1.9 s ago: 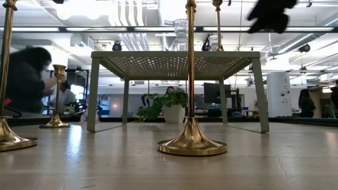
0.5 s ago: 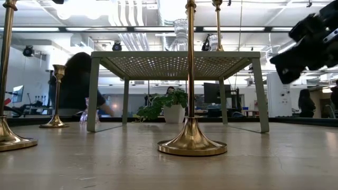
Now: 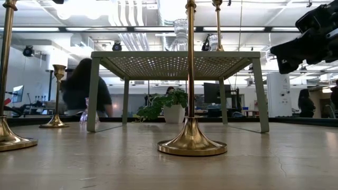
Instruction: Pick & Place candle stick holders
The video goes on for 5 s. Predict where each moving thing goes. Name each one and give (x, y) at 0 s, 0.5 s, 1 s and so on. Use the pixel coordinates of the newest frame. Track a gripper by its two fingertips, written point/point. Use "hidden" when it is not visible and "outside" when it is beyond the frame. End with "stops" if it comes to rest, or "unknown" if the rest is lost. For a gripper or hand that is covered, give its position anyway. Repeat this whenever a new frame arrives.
robot's left gripper: outside outside outside outside outside outside (127, 15)/(127, 14) (140, 19)/(142, 14) (157, 24)/(156, 18) (167, 31)/(167, 23) (176, 36)/(176, 28)
robot's right gripper: (271, 51)/(271, 51) (266, 57)/(265, 57) stops

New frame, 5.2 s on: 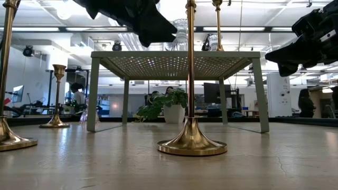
clear ribbed glass candle holder: (181, 39) (181, 39) (181, 39) (180, 38) (177, 39) (161, 42) (144, 44) (135, 46) stops
robot's left gripper: (179, 41)/(179, 32) (184, 43)/(184, 35) (189, 41)/(189, 32) (189, 39)/(189, 33) (185, 45)/(186, 41) (163, 44)/(164, 42) (142, 41)/(143, 37) (140, 48)/(141, 44) (141, 49)/(141, 44) (141, 45)/(142, 38) (122, 37)/(125, 32)

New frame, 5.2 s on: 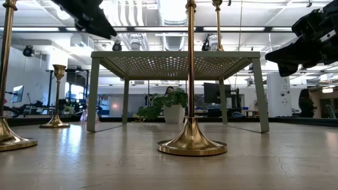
pink ribbed glass candle holder: (90, 111) (90, 111) (90, 111) (90, 111) (90, 111) (90, 111) (90, 111) (91, 111) (92, 110) (95, 97) (99, 64)
robot's left gripper: (111, 36)/(117, 34) (83, 51)/(94, 55) (89, 80)/(101, 82) (86, 92)/(96, 96) (83, 101)/(94, 104) (88, 101)/(98, 104) (89, 108)/(100, 112) (89, 107)/(97, 109) (94, 106)/(99, 107) (98, 93)/(103, 93) (101, 56)/(105, 55)

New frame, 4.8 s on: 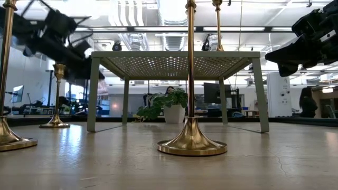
pink ribbed glass candle holder: (99, 83) (100, 34) (108, 4) (133, 2) (157, 14) (168, 25) (172, 32) (175, 38) stops
robot's left gripper: (101, 74)/(105, 73) (103, 26)/(105, 23) outside outside (167, 7)/(165, 0) (180, 22)/(179, 17) (185, 38)/(186, 34) (183, 40)/(183, 35) (183, 42)/(183, 36) (184, 36)/(185, 29) (178, 12)/(178, 1)

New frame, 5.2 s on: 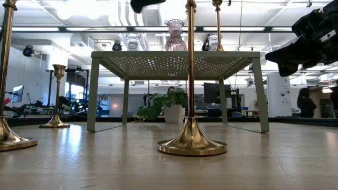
tall brass candlestick: (6, 75) (6, 75) (6, 75) (6, 75) (6, 75) (6, 75) (6, 75) (6, 75) (10, 73) (23, 45) (39, 5)
robot's left gripper: outside (124, 5)/outside (104, 9)/outside outside (27, 8)/outside outside outside (9, 25)/outside (23, 44)/outside (24, 18)/(21, 15) outside

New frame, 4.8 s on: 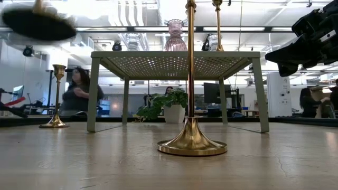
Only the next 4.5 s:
tall brass candlestick: (39, 5) hidden hidden (157, 7) (164, 20) (167, 29) (167, 33) (167, 36) stops
robot's left gripper: outside outside outside outside (166, 21)/(166, 21) (171, 37)/(171, 36) (170, 40)/(170, 40) (172, 38)/(172, 37) (171, 40)/(171, 39) (174, 42)/(174, 42)

